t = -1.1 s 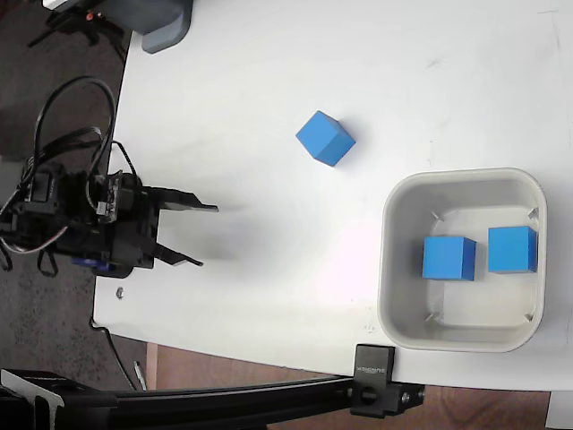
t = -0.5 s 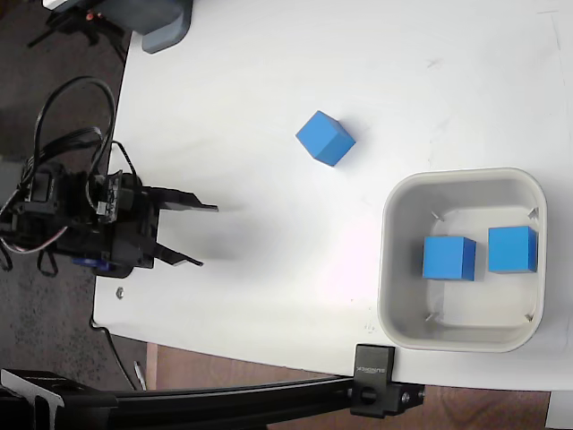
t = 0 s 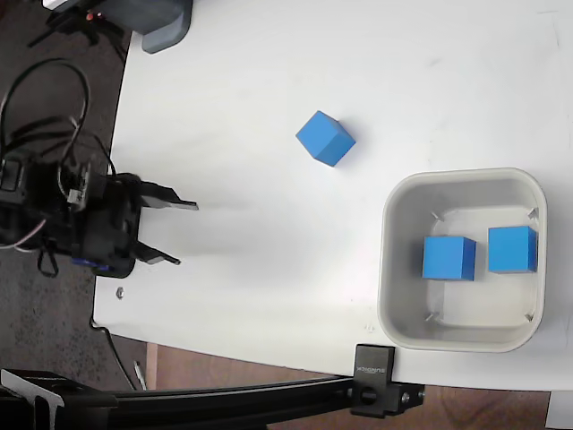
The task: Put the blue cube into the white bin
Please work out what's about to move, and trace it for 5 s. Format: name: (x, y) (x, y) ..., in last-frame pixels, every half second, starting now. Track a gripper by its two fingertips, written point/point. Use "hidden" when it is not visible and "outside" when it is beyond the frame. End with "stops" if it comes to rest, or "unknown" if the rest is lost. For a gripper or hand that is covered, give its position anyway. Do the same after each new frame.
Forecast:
blue cube: (326, 139) (326, 139) (326, 139) (326, 139) (326, 139) (326, 139) (326, 139) (326, 138) (334, 147) (370, 200) (414, 240)
black gripper: (198, 206)/(180, 262) (233, 160)/(234, 210) (268, 115)/(287, 157) (290, 106)/(315, 146) (304, 106)/(329, 147) (308, 107)/(333, 149) (313, 108)/(338, 151) (316, 111)/(340, 149) (326, 124)/(348, 159) (368, 168)/(381, 221) (348, 184)/(354, 246)

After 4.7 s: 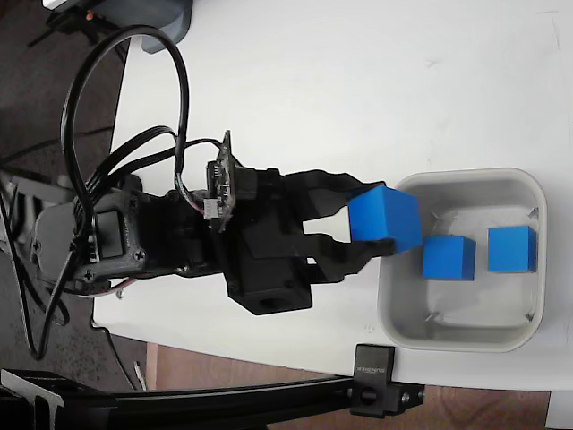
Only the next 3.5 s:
blue cube: (385, 220) (433, 253) (481, 286) stops
black gripper: (384, 186)/(394, 246) (324, 182)/(327, 246) (264, 177)/(260, 245) (209, 175)/(202, 233) (218, 193)/(206, 248) stops

